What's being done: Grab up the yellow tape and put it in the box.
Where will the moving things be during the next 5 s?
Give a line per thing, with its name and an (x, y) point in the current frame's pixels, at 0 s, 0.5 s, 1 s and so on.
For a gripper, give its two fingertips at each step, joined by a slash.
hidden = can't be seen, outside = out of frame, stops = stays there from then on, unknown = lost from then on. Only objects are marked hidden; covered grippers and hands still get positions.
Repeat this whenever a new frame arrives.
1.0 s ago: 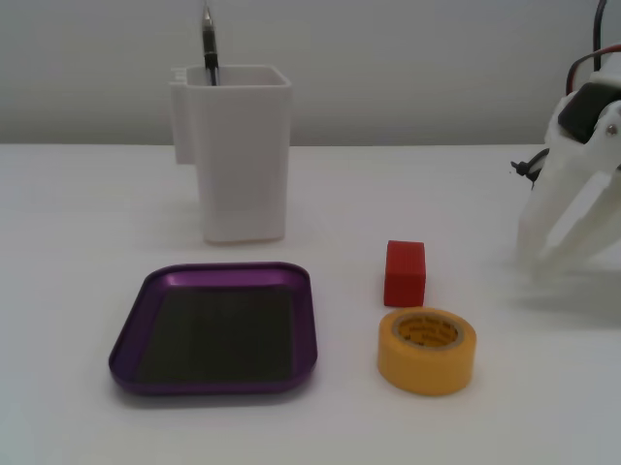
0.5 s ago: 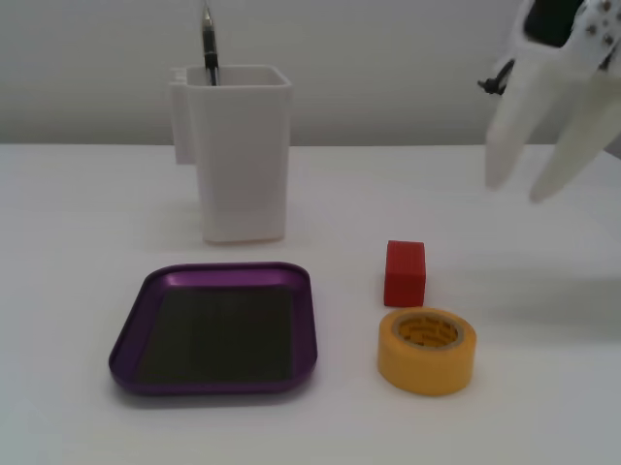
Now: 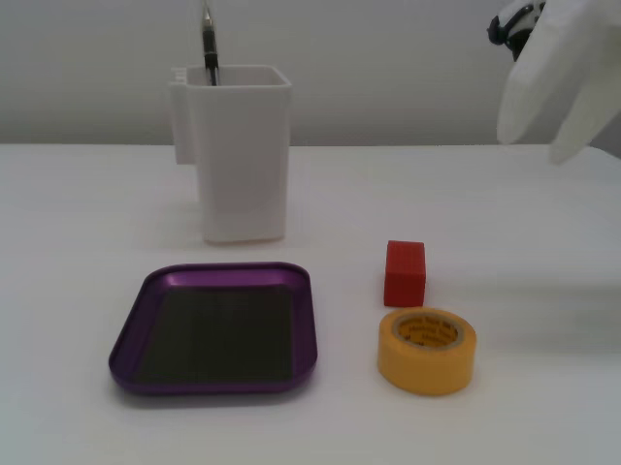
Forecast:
yellow tape roll: (427, 351) (427, 351) (427, 351) (439, 344) (456, 322) (329, 118) (223, 210) (219, 258) (208, 290) stops
white robot gripper: (505, 142)/(555, 163) (489, 237)/(542, 236) (463, 316)/(518, 300) (455, 335)/(503, 323) (467, 319)/(500, 315) (337, 115)/(366, 165) (238, 210)/(261, 245) (231, 258)/(258, 287) (207, 239)/(258, 255) (315, 198)/(360, 224) (422, 156)/(461, 194)

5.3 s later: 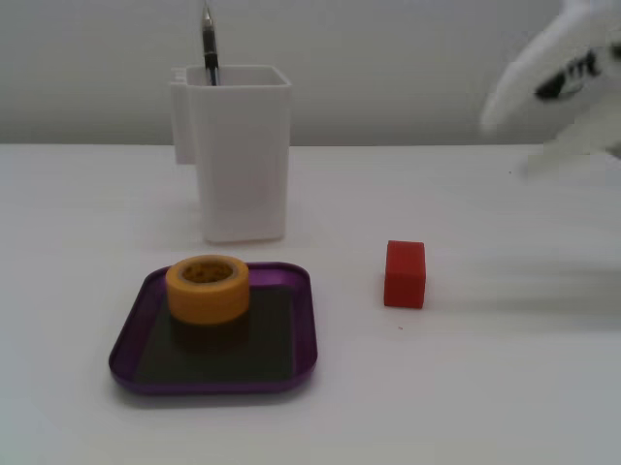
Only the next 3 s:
white robot gripper: (487, 131)/(522, 175) (502, 177)/(530, 211) (517, 224)/(538, 246) (533, 270)/(546, 281) stops

